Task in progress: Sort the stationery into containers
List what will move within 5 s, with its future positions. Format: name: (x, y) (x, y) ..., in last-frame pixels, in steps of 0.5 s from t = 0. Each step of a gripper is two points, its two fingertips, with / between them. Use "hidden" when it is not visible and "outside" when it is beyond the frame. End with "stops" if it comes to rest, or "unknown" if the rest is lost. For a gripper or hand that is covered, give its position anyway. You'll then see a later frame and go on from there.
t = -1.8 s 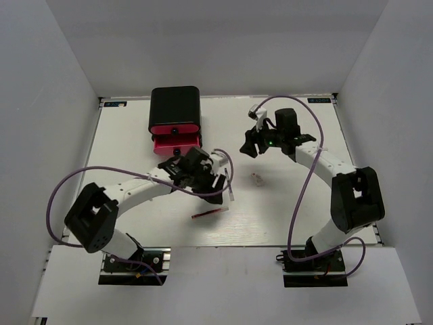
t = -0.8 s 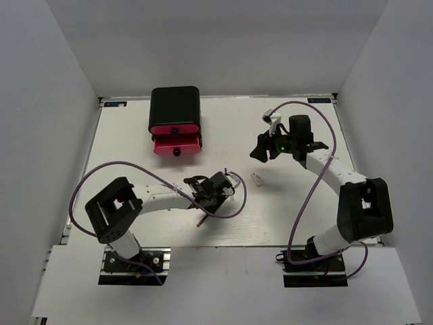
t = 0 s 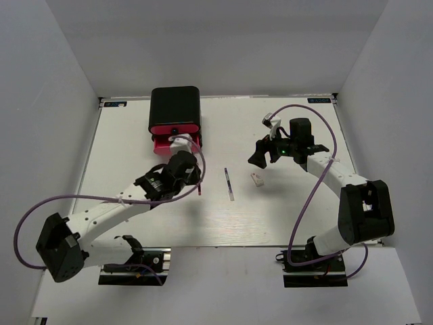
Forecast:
red pen: (198, 176) (185, 152) (179, 140) (176, 139) hidden hidden hidden hidden hidden hidden hidden
dark blue pen: (229, 184) (229, 184) (229, 184) (229, 184) (229, 184) (229, 184) (229, 184) (228, 184) (208, 157) (185, 135) (179, 139)
robot's left gripper: (198, 171)/(199, 170) (176, 151)/(177, 149) (173, 140)/(174, 138) (169, 139)/(169, 137) (169, 145)/(169, 134) (162, 140)/(162, 133) (146, 185)/(150, 171) (146, 197)/(152, 179) (151, 201)/(156, 183) stops
robot's right gripper: (249, 160)/(260, 149) (249, 163)/(260, 152) (250, 164)/(261, 152) (250, 164)/(261, 153) (250, 165)/(261, 153) (236, 173)/(242, 166) (225, 176)/(232, 171) (226, 180)/(229, 178) (212, 168)/(212, 168) (181, 136)/(181, 136) (172, 135)/(172, 135)

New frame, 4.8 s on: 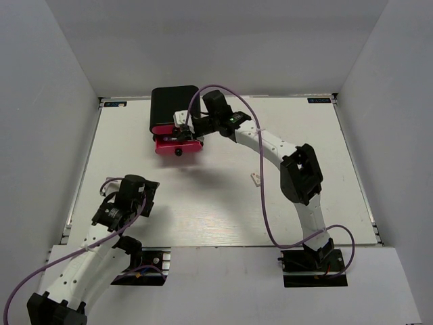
robot's left gripper: (152, 201)/(157, 183) (152, 202)/(158, 184) (153, 202)/(158, 184) (153, 202)/(158, 184) (153, 203)/(159, 185) (153, 203)/(159, 185) (153, 203)/(159, 185) (157, 198)/(162, 182) (172, 182)/(174, 179) (177, 166)/(179, 159) (177, 158)/(178, 151)
robot's right gripper: (176, 139)/(176, 139) (172, 140)/(171, 139) (172, 141)/(172, 140) (180, 153)/(180, 153) (186, 152)/(186, 152) (184, 151)/(184, 151) (182, 141)/(182, 141) (184, 148)/(184, 148) (209, 169)/(212, 153) (237, 156)/(238, 154) (244, 157)/(246, 155)

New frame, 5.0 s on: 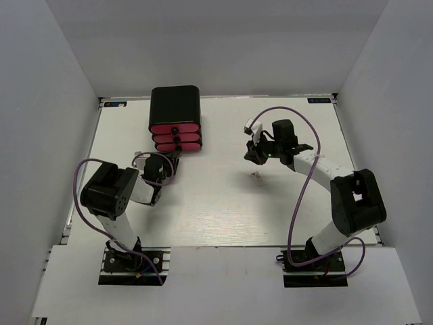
white eraser: (257, 179) (257, 179) (257, 179) (257, 179) (257, 179) (257, 179) (257, 179) hidden (231, 160) (203, 143) (186, 144)
robot's left gripper: (177, 158)/(178, 151) (178, 155)/(178, 147) (178, 152)/(179, 145) (178, 152)/(179, 146) (176, 162)/(176, 157) (177, 168)/(179, 155) (173, 173)/(180, 161) (162, 188)/(172, 176) (159, 196)/(169, 184) stops
robot's right gripper: (244, 157)/(246, 155) (246, 157)/(248, 155) (247, 157)/(249, 155) (247, 158)/(249, 155) (247, 162)/(249, 158) (248, 168)/(254, 161) (255, 178)/(263, 171) (253, 184)/(260, 177) (240, 175)/(242, 170) (200, 153)/(201, 147) (188, 148)/(189, 142)

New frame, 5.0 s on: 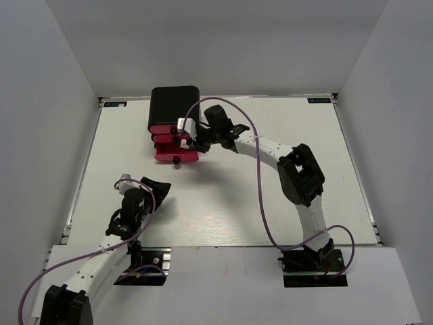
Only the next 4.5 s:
robot's left gripper: (159, 196)/(169, 184) (159, 197)/(169, 184) (161, 195)/(170, 184) (172, 180)/(173, 179) (178, 163)/(179, 160) (178, 162)/(179, 159) (180, 157)/(181, 153) (181, 153)/(182, 150) (181, 150)/(183, 147) (175, 163)/(182, 150)
robot's right gripper: (189, 149)/(190, 142) (187, 154)/(187, 146) (187, 150)/(188, 146) (218, 150)/(218, 150) (238, 152)/(238, 152) (243, 152)/(243, 152) (245, 153)/(245, 153) (246, 153)/(246, 153) (247, 153)/(247, 153) (245, 161)/(251, 152)

